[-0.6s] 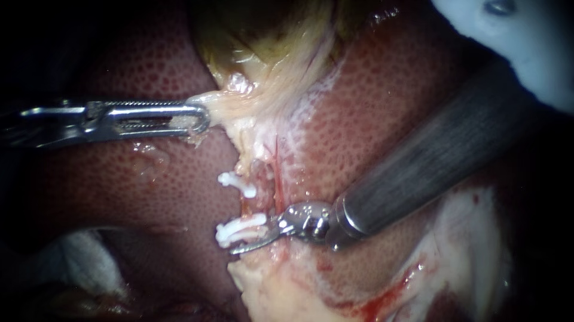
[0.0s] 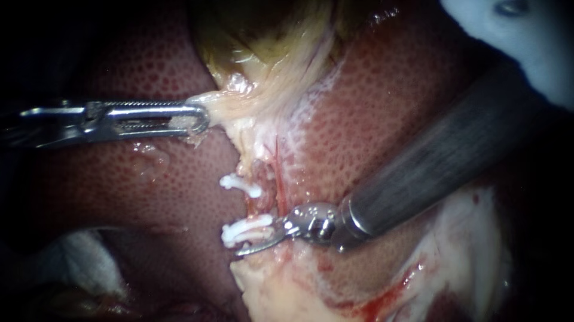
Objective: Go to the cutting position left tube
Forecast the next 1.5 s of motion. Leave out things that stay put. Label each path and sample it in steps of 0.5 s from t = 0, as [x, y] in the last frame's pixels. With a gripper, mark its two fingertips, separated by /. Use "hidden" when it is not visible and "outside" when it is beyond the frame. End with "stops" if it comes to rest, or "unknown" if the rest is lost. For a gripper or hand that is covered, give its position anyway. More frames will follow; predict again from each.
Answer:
right gripper: [237, 254]/[241, 226] [257, 235]/[261, 203] [238, 232]/[242, 199] [219, 229]/[222, 195]

